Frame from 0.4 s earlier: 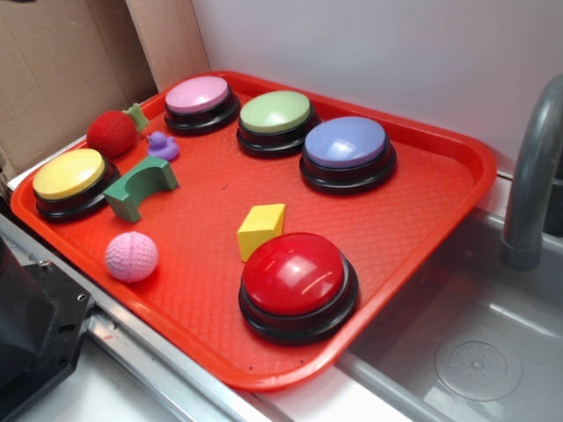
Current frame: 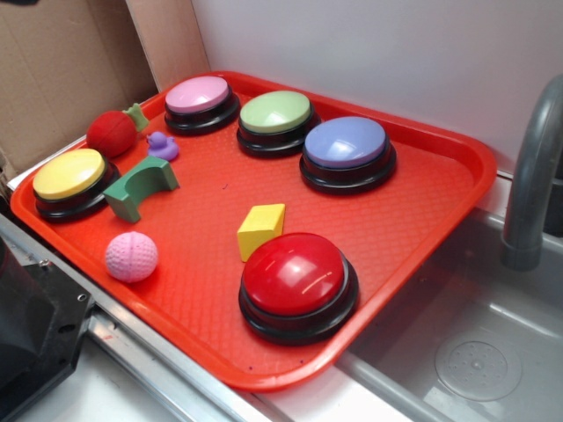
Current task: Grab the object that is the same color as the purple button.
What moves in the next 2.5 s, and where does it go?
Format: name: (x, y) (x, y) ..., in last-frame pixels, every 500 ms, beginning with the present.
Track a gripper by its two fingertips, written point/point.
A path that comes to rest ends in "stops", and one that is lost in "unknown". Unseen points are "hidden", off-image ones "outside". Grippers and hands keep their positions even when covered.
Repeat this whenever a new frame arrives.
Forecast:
robot's right gripper: outside/(18, 4) (38, 40)/(83, 49) (86, 88)/(129, 94) (119, 133)/(168, 139) (137, 153)/(184, 158) (148, 153)/(183, 155)

